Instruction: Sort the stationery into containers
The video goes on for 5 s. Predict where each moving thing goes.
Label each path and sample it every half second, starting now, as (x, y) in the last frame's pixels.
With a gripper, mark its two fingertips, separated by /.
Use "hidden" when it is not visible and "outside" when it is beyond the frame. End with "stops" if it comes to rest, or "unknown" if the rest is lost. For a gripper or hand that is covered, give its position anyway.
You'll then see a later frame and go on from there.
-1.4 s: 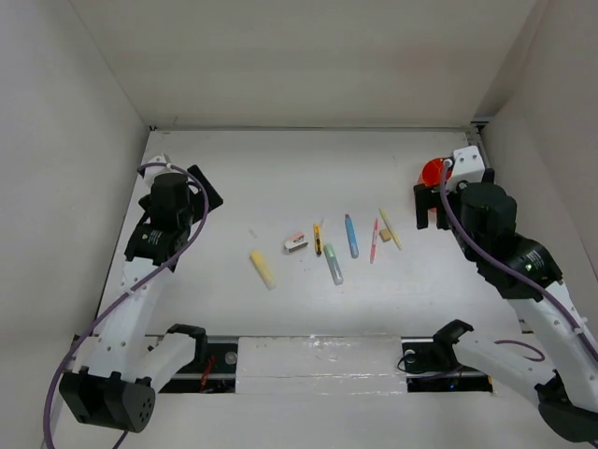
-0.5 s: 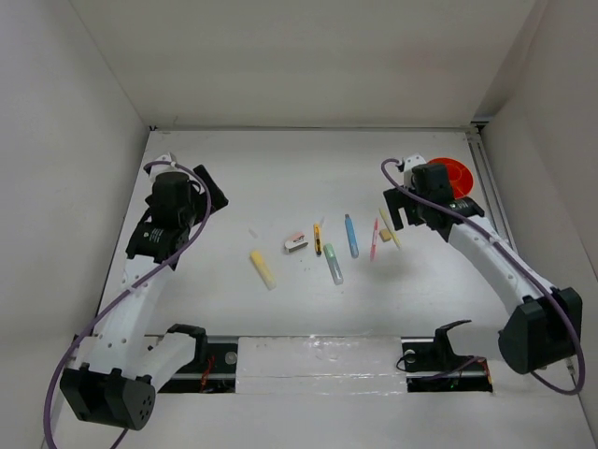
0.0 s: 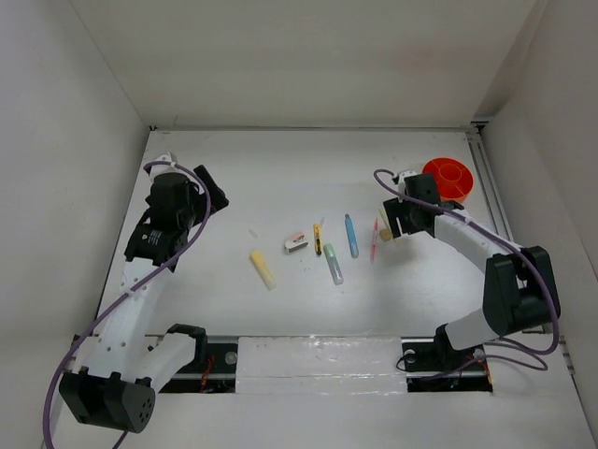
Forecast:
thin yellow pen: (391, 229) (391, 229) (391, 229) (391, 229) (392, 228) (396, 228) (391, 218) (375, 212) (361, 206) (363, 207) (346, 217)
robot's left gripper: (189, 209)/(222, 192) (190, 209)/(223, 193) (191, 209)/(223, 193) (191, 209)/(223, 193) (191, 210)/(223, 193) (191, 210)/(224, 193) (211, 207)/(239, 187) (236, 238)/(258, 220) (241, 240)/(253, 230) (248, 234)/(249, 233) (270, 206)/(271, 205)
robot's right gripper: (396, 230)/(419, 223) (388, 228)/(408, 222) (387, 225)/(403, 220) (388, 224)/(402, 220) (390, 227)/(399, 223) (395, 226)/(395, 226) (381, 194)/(381, 194) (360, 199)/(360, 198) (362, 204)/(362, 204) (366, 203)/(366, 203) (347, 212)/(347, 212)

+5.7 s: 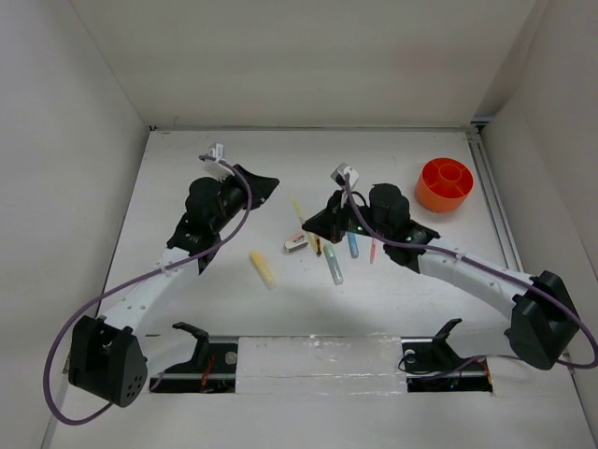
thin yellow pen: (305, 225) (300, 224) (297, 224) (296, 222) (294, 220) (294, 216) (293, 212) (292, 211) (297, 208) (314, 199) (351, 186)
clear pen cap: (279, 181) (281, 180) (281, 179) (281, 180) (281, 181) (282, 181) (282, 181) (281, 181) (288, 180) (306, 174) (347, 164)
robot's left gripper: (275, 179)/(276, 179) (274, 172)/(275, 172) (276, 175)/(277, 174) (277, 178)/(278, 178) (277, 178)/(278, 178) (277, 178)/(278, 178) (278, 177)/(279, 177) (278, 178)/(279, 178) (286, 177)/(287, 177) (274, 175)/(298, 174) (233, 166)/(262, 153)
robot's right gripper: (302, 225)/(302, 225) (295, 231)/(295, 230) (294, 227)/(294, 227) (294, 222)/(294, 222) (293, 220)/(293, 220) (292, 221)/(292, 221) (292, 213)/(292, 213) (289, 209)/(289, 209) (295, 207)/(295, 207) (295, 202)/(295, 202) (386, 168)/(386, 168)

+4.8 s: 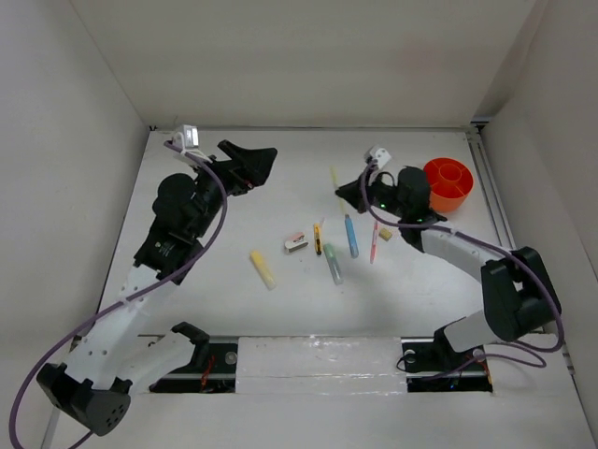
thin yellow pen: (337, 191) (370, 179) (402, 167) (431, 156) (429, 163) (427, 170) hidden (427, 172) stops
clear pen cap: (332, 169) (367, 157) (402, 145) (433, 135) (431, 142) (429, 150) hidden (427, 152) stops
robot's left gripper: (248, 157)/(274, 148) (238, 186)/(269, 176) (247, 188)/(277, 182) (250, 187)/(280, 182) (251, 187)/(281, 182) (251, 186)/(281, 182) (248, 186)/(278, 181) (247, 194)/(278, 183) stops
robot's right gripper: (336, 189)/(336, 189) (416, 149)/(416, 149) (429, 146)/(429, 146) (429, 157)/(429, 157) (430, 165)/(430, 165) (428, 170)/(435, 169) (416, 156)/(440, 153) (376, 219)/(406, 216) (377, 241)/(397, 240) (367, 239)/(385, 237) (366, 240)/(376, 239)

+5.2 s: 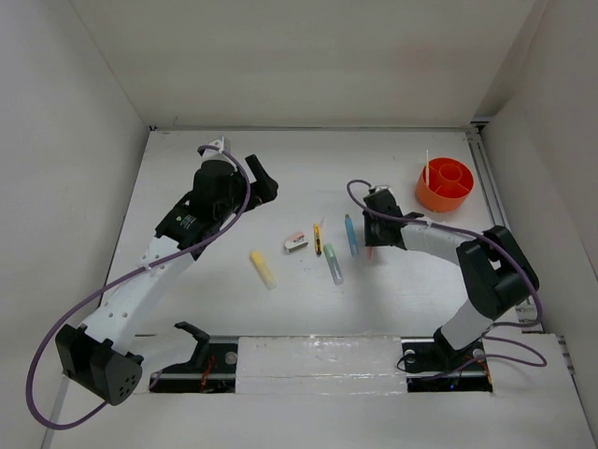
thin pink pen: (371, 239) (388, 219) (407, 199) (416, 208) (414, 211) (415, 211) (415, 214) (392, 220) (370, 226) (361, 224) (358, 221)
clear pen cap: (321, 223) (321, 223) (321, 223) (321, 223) (321, 223) (321, 223) (322, 222) (339, 205) (356, 189) (356, 182) (342, 174)
robot's left gripper: (244, 195)/(276, 184) (251, 194)/(283, 183) (296, 192)/(328, 189) (309, 204)/(337, 208) (313, 212)/(331, 217) (316, 218)/(328, 222) (324, 222)/(325, 223) (339, 200)/(340, 200) (357, 183)/(358, 183) (358, 181)/(359, 181) (338, 175)/(339, 175)
robot's right gripper: (367, 240)/(374, 239) (370, 236)/(371, 236) (411, 198)/(412, 198) (419, 208)/(420, 208) (413, 211)/(414, 210) (415, 212)/(416, 212) (416, 213)/(417, 213) (392, 229)/(392, 229) (367, 229)/(368, 229) (357, 227)/(358, 227) (359, 221)/(360, 221)

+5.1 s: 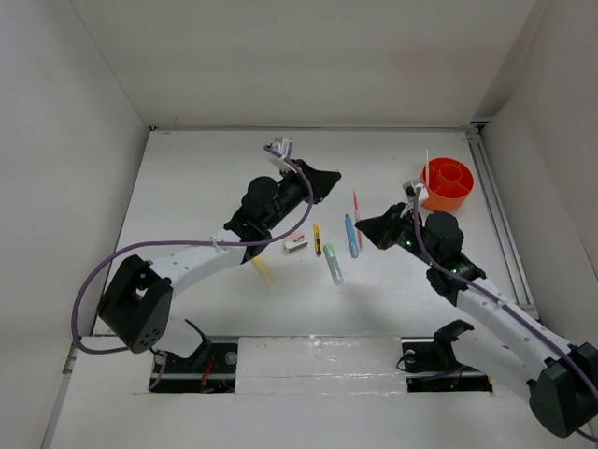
thin pink pen: (358, 221) (348, 223) (347, 220) (347, 216) (347, 214) (347, 210) (338, 198) (334, 188) (374, 171) (436, 150) (438, 156)
clear pen cap: (339, 173) (339, 172) (341, 175) (343, 178) (343, 180) (342, 180) (335, 170) (332, 162) (375, 147) (440, 127) (442, 133)
robot's left gripper: (337, 172)/(339, 173) (337, 171)/(338, 171) (339, 174)/(340, 174) (341, 176)/(342, 176) (342, 179)/(343, 179) (342, 180)/(343, 180) (335, 168)/(336, 168) (332, 167)/(342, 168) (295, 143)/(324, 137) (293, 165)/(325, 159) (303, 169)/(334, 167)
robot's right gripper: (355, 223)/(356, 223) (347, 225)/(348, 224) (344, 220)/(345, 219) (345, 218)/(345, 218) (346, 215)/(346, 215) (347, 209)/(347, 208) (339, 194)/(339, 193) (332, 192)/(333, 192) (371, 171)/(371, 171) (437, 151)/(438, 151) (442, 156)/(443, 156)

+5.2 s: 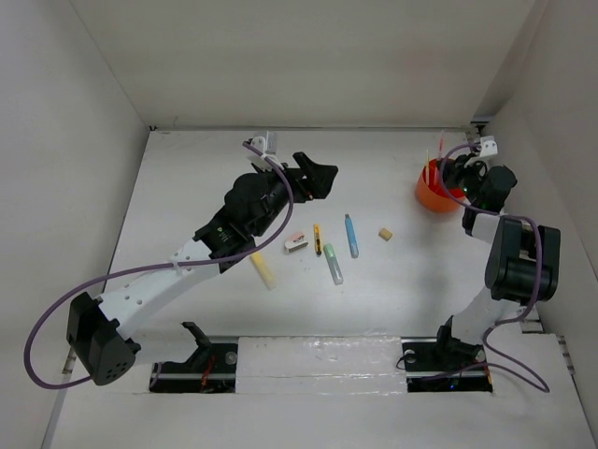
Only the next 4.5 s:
thin pink pen: (438, 157) (435, 165) (432, 172) hidden hidden (431, 175) stops
clear pen cap: (443, 135) (439, 143) (435, 152) hidden hidden (433, 157) stops
robot's left gripper: (304, 168)/(336, 166) (306, 168)/(337, 166) (306, 168)/(337, 166) (302, 171)/(334, 166) (283, 159)/(316, 144) (251, 180)/(282, 163) (232, 206)/(264, 190) (236, 206)/(268, 189) (241, 241)/(270, 222) (248, 270)/(275, 253)
robot's right gripper: (438, 161)/(439, 160) (434, 164)/(434, 164) (427, 168)/(439, 167) (407, 154)/(438, 148) (364, 191)/(396, 181) (343, 235)/(371, 221) (327, 253)/(351, 238) (326, 267)/(349, 253) (326, 258)/(349, 245) (327, 254)/(351, 241)

